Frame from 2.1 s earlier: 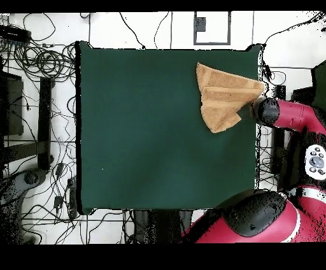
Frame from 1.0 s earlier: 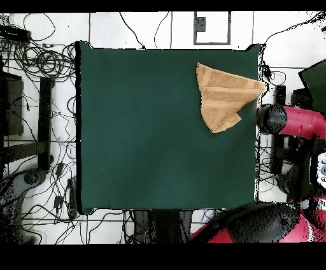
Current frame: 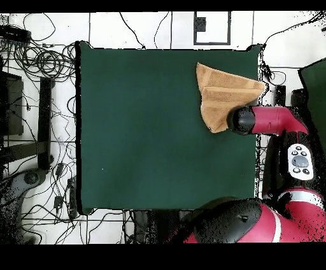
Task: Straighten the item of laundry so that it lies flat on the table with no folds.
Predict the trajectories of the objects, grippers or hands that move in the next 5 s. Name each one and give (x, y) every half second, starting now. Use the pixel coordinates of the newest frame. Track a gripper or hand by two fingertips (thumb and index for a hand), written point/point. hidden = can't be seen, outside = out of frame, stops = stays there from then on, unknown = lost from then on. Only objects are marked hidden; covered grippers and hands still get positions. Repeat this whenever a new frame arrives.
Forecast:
human hand: outside (304, 20)/(305, 25) (271, 41)/(273, 45) (279, 47)/(279, 52) (302, 69)/(303, 75) outside outside outside outside outside outside
gripper: (244, 116)/(254, 113) (234, 116)/(244, 114) (224, 121)/(234, 120) (221, 124)/(231, 123) (216, 123)/(226, 122) (210, 123)/(220, 122) (209, 124)/(218, 122) (209, 123)/(218, 122) (209, 119)/(219, 119) (209, 123)/(219, 123) (210, 128)/(220, 127)

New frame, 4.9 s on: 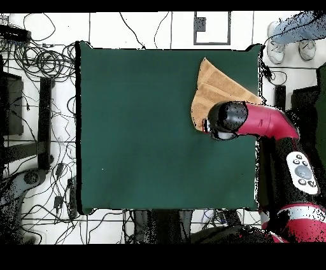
gripper: (209, 129)/(219, 128) (208, 111)/(218, 110) (201, 96)/(211, 95) (199, 84)/(209, 83) (194, 83)/(204, 82) (194, 85)/(204, 84) (193, 89)/(203, 87) (194, 89)/(204, 87) (201, 86)/(211, 84) (206, 84)/(216, 82) (208, 88)/(218, 86)

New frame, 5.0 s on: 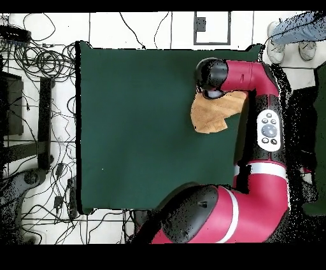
gripper: (208, 88)/(218, 86) (210, 100)/(220, 99) (209, 99)/(219, 98) (209, 98)/(219, 97) (208, 95)/(217, 95) (205, 93)/(214, 93) (202, 92)/(212, 91) (201, 92)/(210, 91) (199, 91)/(205, 91) (202, 91)/(202, 91) (201, 92)/(201, 92)

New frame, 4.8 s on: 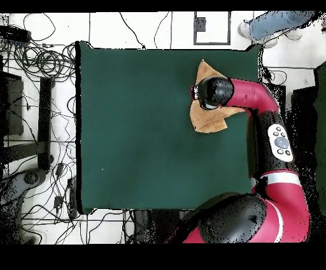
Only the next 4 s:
gripper: (202, 92)/(202, 92) (197, 92)/(204, 91) (195, 92)/(204, 91) (195, 92)/(204, 91) (198, 87)/(208, 85) (201, 85)/(211, 83) (199, 91)/(208, 89) stops

